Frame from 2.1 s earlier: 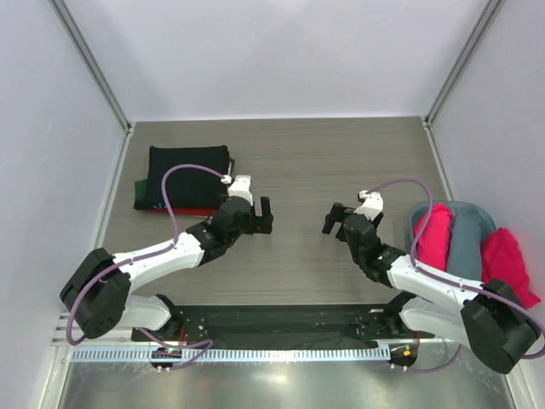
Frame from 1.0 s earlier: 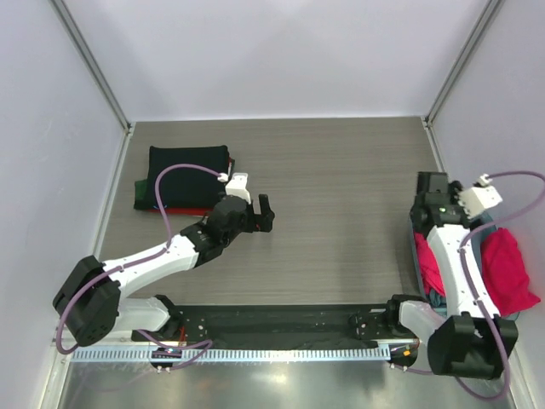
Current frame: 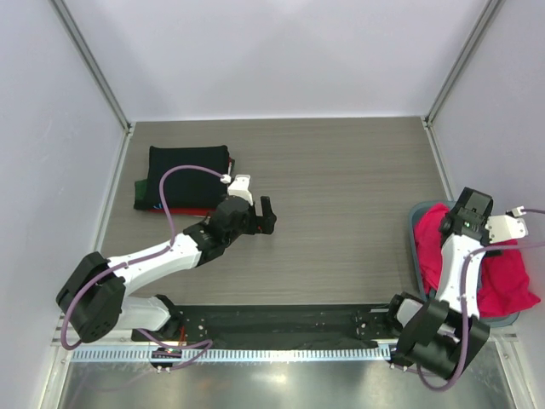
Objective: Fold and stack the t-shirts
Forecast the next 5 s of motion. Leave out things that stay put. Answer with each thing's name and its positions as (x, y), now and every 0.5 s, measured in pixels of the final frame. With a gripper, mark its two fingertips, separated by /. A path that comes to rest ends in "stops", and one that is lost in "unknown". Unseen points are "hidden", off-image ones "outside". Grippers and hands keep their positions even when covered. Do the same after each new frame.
red t-shirt: (435, 247) (435, 249) (434, 229) (375, 145) (318, 192) (318, 192) (318, 192) (318, 192) (318, 192) (297, 197) (287, 208)
stack of folded t-shirts with black top: (185, 180) (185, 180) (185, 180) (185, 180) (185, 180) (185, 180) (185, 181) (148, 182) (140, 183) stops
robot's left gripper: (249, 214)/(275, 217) (248, 214)/(275, 216) (248, 214)/(274, 216) (248, 215)/(274, 217) (242, 213)/(269, 213) (240, 196)/(266, 195) (238, 193)/(262, 191) (196, 192)/(219, 183) (246, 194)/(271, 189) (231, 210)/(257, 206) (229, 202)/(256, 198)
robot's right gripper: (460, 226)/(467, 253) (425, 225)/(435, 248) (441, 209)/(442, 210) (372, 122)/(391, 138) (345, 182)/(364, 191) (344, 181)/(362, 188) (346, 185)/(365, 193) (339, 198)/(358, 205) (341, 199)/(351, 203) (301, 202)/(301, 202) (289, 223)/(299, 218)

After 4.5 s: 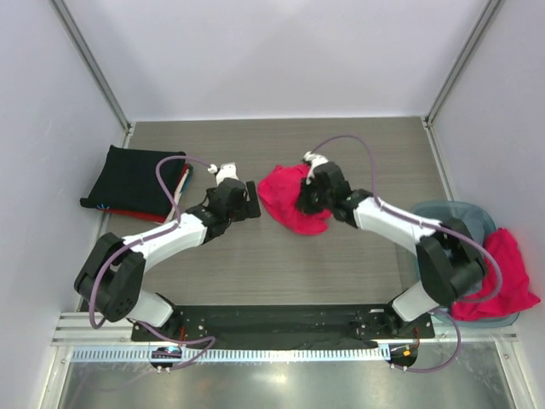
red t-shirt: (295, 198) (286, 208) (278, 217) (278, 217) (278, 216) (278, 216) (278, 213) (326, 189) (346, 171) (317, 214) (304, 211)
robot's left gripper: (231, 209)/(257, 205) (229, 202)/(256, 198) (229, 203)/(256, 198) (252, 205)/(280, 211) (297, 238)/(315, 251) (291, 251)/(304, 260) (284, 248)/(284, 248) (333, 215)/(333, 215) (305, 146)/(305, 146) (234, 229)/(234, 229) (217, 229)/(217, 229)
robot's right gripper: (296, 206)/(296, 206) (291, 223)/(302, 218) (314, 217)/(327, 218) (309, 203)/(313, 204) (314, 207)/(314, 207) (313, 204)/(313, 204) (315, 201)/(316, 201) (353, 158)/(353, 158) (348, 44)/(348, 44) (244, 172)/(244, 172) (214, 165)/(228, 165)

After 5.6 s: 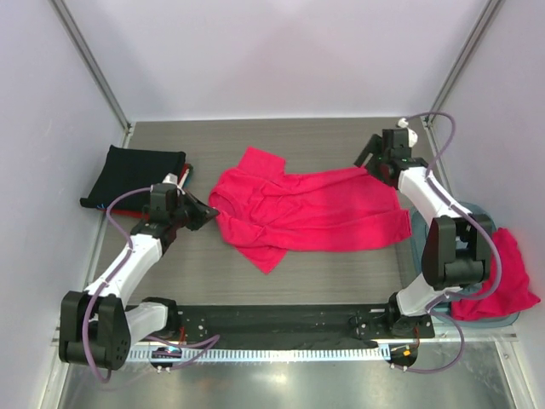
red t-shirt: (304, 210) (305, 209) (307, 208) (316, 197) (320, 190) (320, 189) (320, 189) (320, 189) (320, 189) (316, 190) (308, 192)
robot's left gripper: (217, 212)/(217, 212) (218, 200)/(218, 200) (222, 195)/(222, 195) (225, 181)/(225, 181) (214, 173)/(227, 157) (199, 196)/(217, 179) (214, 215)/(229, 201) (241, 232)/(253, 225) (251, 239)/(261, 234) (252, 233)/(252, 233) (212, 217)/(212, 217)
robot's right gripper: (358, 163)/(378, 176) (371, 152)/(389, 165) (376, 160)/(384, 166) (383, 150)/(383, 150) (363, 128)/(377, 141) (362, 123)/(380, 140) (363, 168)/(380, 185) (370, 184)/(386, 201) (372, 191)/(388, 209) (373, 187)/(390, 204) (372, 192)/(389, 209)

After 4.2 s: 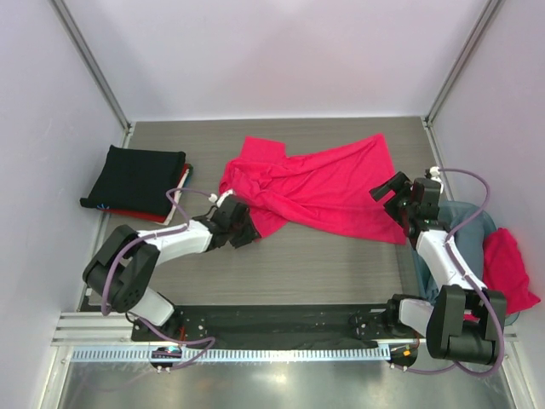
red t-shirt: (320, 189) (312, 191) (304, 192) (298, 194) (298, 194) (298, 193) (297, 187) (296, 180) (285, 176) (280, 174) (281, 173)
robot's left gripper: (251, 239)/(259, 236) (244, 231)/(244, 231) (194, 218)/(194, 218) (187, 219)/(187, 219) (185, 217)/(185, 217) (187, 218)/(187, 218) (189, 218)/(189, 218) (194, 206)/(194, 206) (197, 198)/(197, 198) (175, 164)/(175, 164) (186, 187)/(186, 187)
robot's right gripper: (372, 191)/(389, 208) (373, 188)/(390, 205) (374, 194)/(392, 212) (348, 216)/(369, 228) (359, 237)/(375, 248) (358, 257)/(369, 265) (361, 250)/(361, 250) (382, 220)/(382, 220) (394, 203)/(394, 203) (405, 166)/(405, 166) (390, 193)/(390, 193)

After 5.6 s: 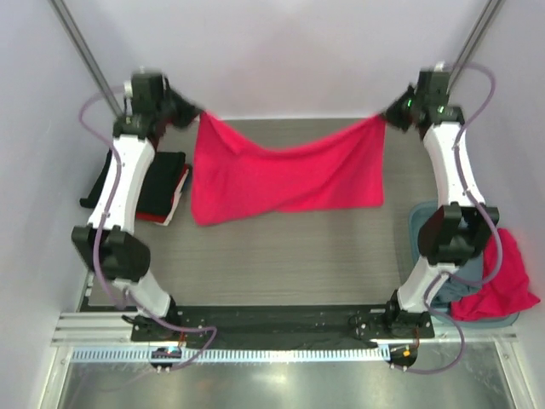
red t-shirt: (282, 172) (284, 161) (286, 169) (288, 173) (286, 81) (300, 152) (295, 171) (292, 174) (289, 177) (288, 175) (288, 171)
robot's left gripper: (203, 109)/(203, 109) (142, 103)/(142, 103) (122, 75)/(122, 75) (183, 50)/(183, 50) (175, 23)/(175, 23) (234, 155)/(234, 155) (208, 198)/(208, 198) (205, 222)/(205, 222) (212, 204)/(212, 204) (219, 176)/(219, 176) (217, 158)/(217, 158)
robot's right gripper: (381, 116)/(381, 116) (412, 91)/(412, 91) (453, 93)/(453, 93) (399, 93)/(399, 93) (410, 72)/(410, 72) (377, 171)/(377, 171) (377, 215)/(377, 215) (388, 224)/(388, 224) (385, 214)/(385, 214) (382, 193)/(382, 193) (380, 186)/(380, 186)

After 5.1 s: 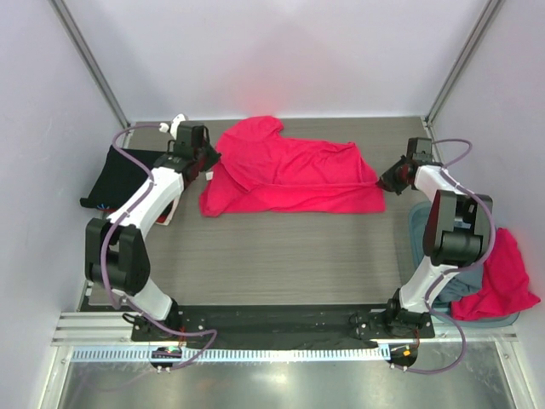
robot's left gripper: (217, 155)/(217, 155) (216, 145)/(216, 145) (213, 155)/(225, 145) (213, 190)/(232, 176) (210, 209)/(227, 193) (212, 210)/(222, 201) (217, 215)/(227, 206) (198, 207)/(200, 206) (202, 211)/(211, 201) (213, 210)/(219, 203) (218, 200)/(218, 200)
robot's right gripper: (378, 185)/(378, 185) (372, 180)/(374, 181) (375, 186)/(383, 197) (372, 204)/(379, 215) (383, 209)/(383, 209) (390, 205)/(390, 205) (388, 210)/(388, 210) stops

